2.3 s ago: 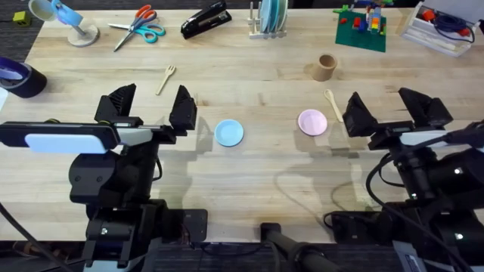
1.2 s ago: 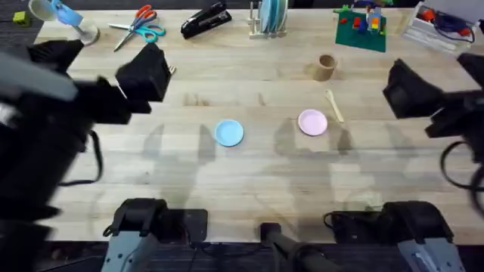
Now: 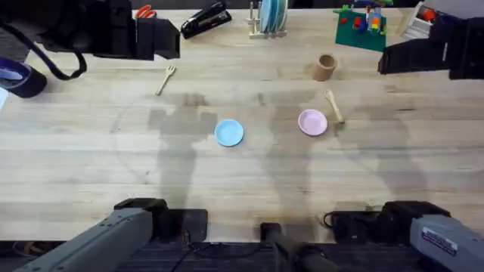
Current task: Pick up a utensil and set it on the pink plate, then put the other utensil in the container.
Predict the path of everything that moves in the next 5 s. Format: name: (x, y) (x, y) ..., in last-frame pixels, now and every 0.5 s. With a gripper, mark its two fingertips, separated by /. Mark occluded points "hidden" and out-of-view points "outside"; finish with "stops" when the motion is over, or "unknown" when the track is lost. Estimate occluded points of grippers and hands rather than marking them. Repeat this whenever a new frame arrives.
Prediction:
wooden fork: (166, 80) (166, 80) (166, 80) (166, 80) (166, 80) (167, 80) (167, 81) (160, 74) (174, 67) (223, 78) (273, 92)
left gripper: (174, 32)/(179, 56) (162, 42)/(176, 64) (150, 53)/(172, 73) (148, 65)/(176, 81) (152, 74)/(182, 86) (158, 77)/(178, 85) (165, 80)/(169, 83) (158, 73)/(162, 75) (172, 67)/(176, 69) (221, 78)/(226, 80) (272, 92)/(278, 94)

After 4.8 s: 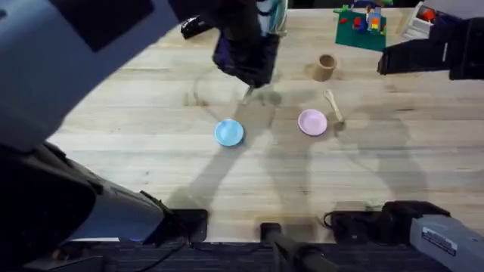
wooden fork: (253, 85) (305, 103) (307, 110) (309, 112) (310, 114) stops
left gripper: (251, 84)/(256, 86) (304, 104)/(309, 106) (305, 112)/(311, 114) (307, 115)/(312, 117) (308, 115)/(313, 118) (308, 116)/(313, 118) (287, 107)/(338, 123) (277, 104)/(340, 126) (267, 76)/(325, 99) (260, 65)/(308, 85) (254, 60)/(290, 76)
right gripper: (379, 73)/(386, 51) (379, 73)/(386, 51) (379, 73)/(386, 51) (379, 73)/(386, 51) (379, 73)/(386, 51) (379, 73)/(386, 51) (379, 73)/(386, 51) (379, 73)/(386, 51) (379, 73)/(386, 51) (375, 75)/(390, 56) (371, 78)/(396, 63)

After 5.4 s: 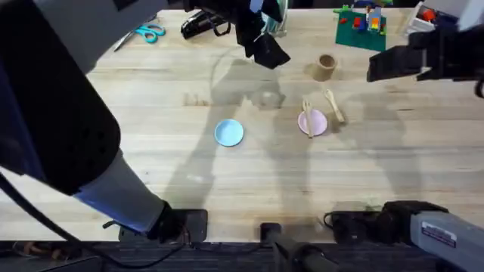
wooden spoon: (334, 105) (334, 105) (334, 105) (334, 105) (334, 105) (340, 102) (348, 91) (357, 81) (364, 66) (368, 34) (370, 8)
right gripper: (368, 80)/(401, 68) (353, 94)/(399, 91) (332, 94)/(372, 88) (322, 105)/(368, 100) (320, 106)/(367, 103) (337, 101)/(343, 100) (344, 93)/(351, 92) (352, 84)/(358, 83) (359, 70)/(365, 69) (364, 34)/(370, 32) (368, 5)/(374, 2)

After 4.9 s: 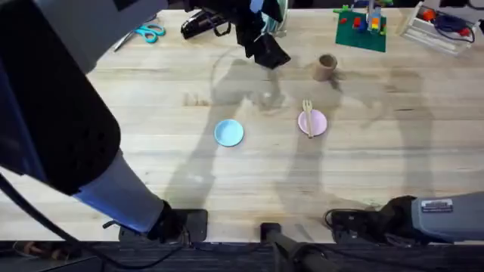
wooden spoon: (371, 9) (369, 4) (360, 6) (346, 17) (338, 28) (334, 36) (331, 43) (329, 50) (328, 56) (326, 61) (325, 63)
right gripper: (368, 5)/(374, 2) outside (354, 3)/(358, 0) (347, 10)/(350, 6) (339, 21)/(341, 16) (334, 30)/(337, 25) (330, 38)/(333, 34) (329, 45)/(332, 41) (327, 52)/(330, 48) (327, 56)/(331, 48) (329, 54)/(335, 37)

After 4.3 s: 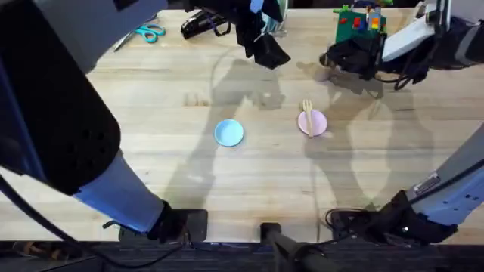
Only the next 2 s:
right gripper: (326, 57)/(329, 52) (328, 55)/(334, 41) (330, 53)/(338, 30) (331, 54)/(342, 27) (329, 70)/(340, 54)

